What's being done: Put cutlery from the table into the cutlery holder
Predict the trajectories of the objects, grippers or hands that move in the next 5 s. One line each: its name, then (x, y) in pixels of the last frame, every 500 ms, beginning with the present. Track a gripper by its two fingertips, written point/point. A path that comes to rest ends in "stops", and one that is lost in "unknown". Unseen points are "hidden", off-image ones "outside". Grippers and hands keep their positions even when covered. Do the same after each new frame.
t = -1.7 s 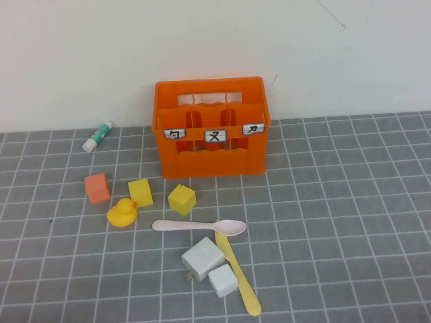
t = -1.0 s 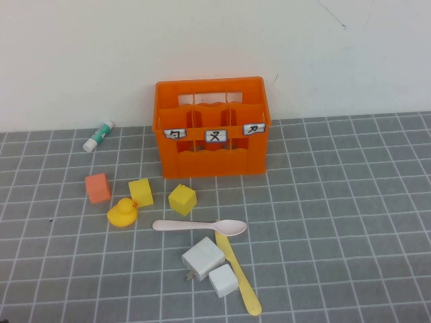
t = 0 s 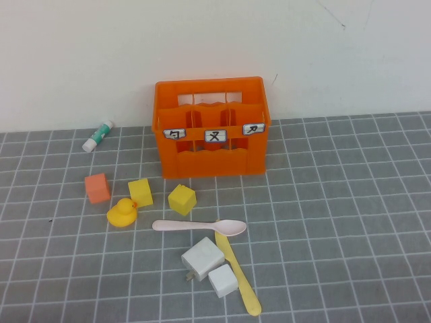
pale pink spoon: (201, 226) (201, 226) (201, 226) (201, 226) (201, 226) (201, 226) (201, 226) (201, 227) (201, 228) (202, 228) (202, 208)
robot's left gripper: outside outside outside outside (33, 231)/(33, 231) (100, 178)/(100, 178) (167, 205)/(169, 213) (183, 206)/(187, 227) (187, 222)/(191, 243) (193, 218)/(197, 236) (192, 250)/(194, 256)

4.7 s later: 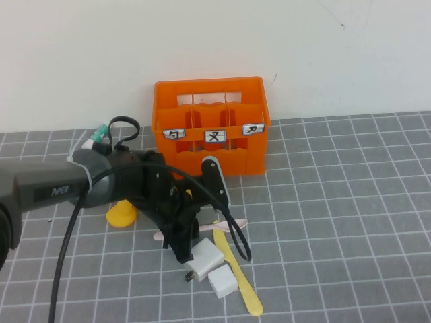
pale pink spoon: (202, 229) (201, 194) (200, 160) (199, 125) (181, 100) (163, 75) (157, 60) (166, 94) (174, 130) (171, 137) (168, 137)
white plug charger: (203, 259) (201, 268) (199, 277) (197, 286) stops
white cube: (223, 281) (224, 286) (225, 292) (226, 298) stops
robot's left gripper: (195, 232)/(197, 239) (187, 262)/(189, 268) (184, 228)/(185, 230) (195, 136)/(197, 137) (168, 102)/(170, 103) (107, 59)/(109, 58) (165, 72)/(167, 71) (169, 103)/(171, 102) (157, 82)/(177, 84) (131, 55)/(132, 56) (65, 166)/(66, 167)

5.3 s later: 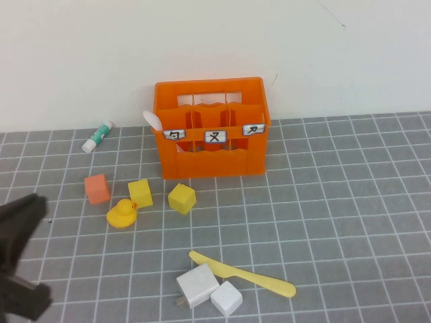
robot's left gripper: (40, 202)/(40, 202) outside outside outside stops
robot's right gripper: outside outside outside outside outside outside outside outside (417, 199)/(417, 199) (319, 258)/(319, 258) (255, 273)/(257, 243)

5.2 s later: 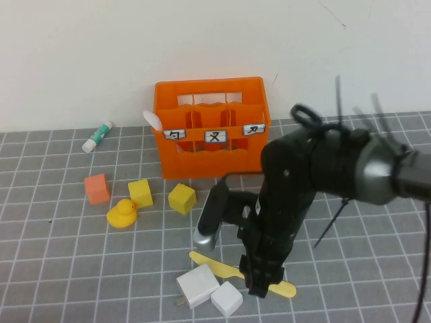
yellow plastic knife: (242, 275) (242, 275) (244, 275) (246, 275) (228, 232) (231, 168) (255, 83) (261, 47) (251, 68) (242, 85) (253, 131)
robot's right gripper: (253, 284)/(258, 260) (248, 271)/(254, 252) (243, 283)/(248, 263) (246, 278)/(248, 271) (233, 236)/(236, 229) (243, 182)/(248, 173) (257, 101)/(265, 95) (255, 63)/(262, 62) (246, 80)/(253, 78) (239, 95)/(249, 90) (245, 24)/(262, 18)

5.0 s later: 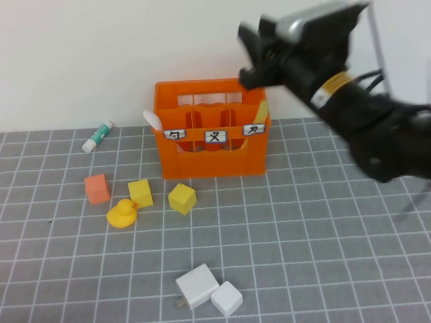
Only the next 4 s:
robot's right gripper: (245, 24)/(262, 18) (330, 36)/(331, 35) outside outside outside outside outside stops

